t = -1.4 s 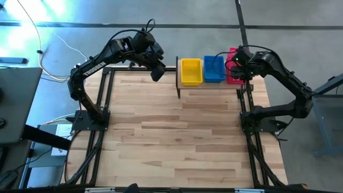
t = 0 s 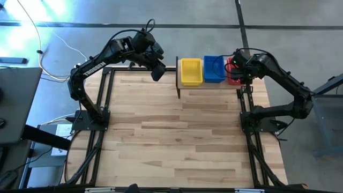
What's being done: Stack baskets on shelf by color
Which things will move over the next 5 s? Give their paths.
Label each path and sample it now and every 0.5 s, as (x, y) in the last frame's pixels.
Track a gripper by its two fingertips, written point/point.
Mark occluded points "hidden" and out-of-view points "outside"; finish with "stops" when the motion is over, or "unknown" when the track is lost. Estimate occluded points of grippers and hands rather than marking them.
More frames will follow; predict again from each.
robot's left gripper: (165, 67)/(167, 70) (165, 67)/(167, 70) (168, 73)/(169, 77) (167, 84)/(168, 87) (154, 92)/(154, 96) (141, 93)/(141, 97) (136, 96)/(137, 100) (138, 98)/(138, 102) stops
robot's right gripper: (243, 79)/(243, 76) (242, 74)/(243, 70) (236, 77)/(238, 74) (217, 69)/(220, 67) (208, 70)/(210, 67) (204, 75)/(206, 72) (205, 74)/(207, 71) (232, 64)/(232, 61) (255, 76)/(255, 70) (238, 91)/(237, 87) (221, 102)/(221, 98)

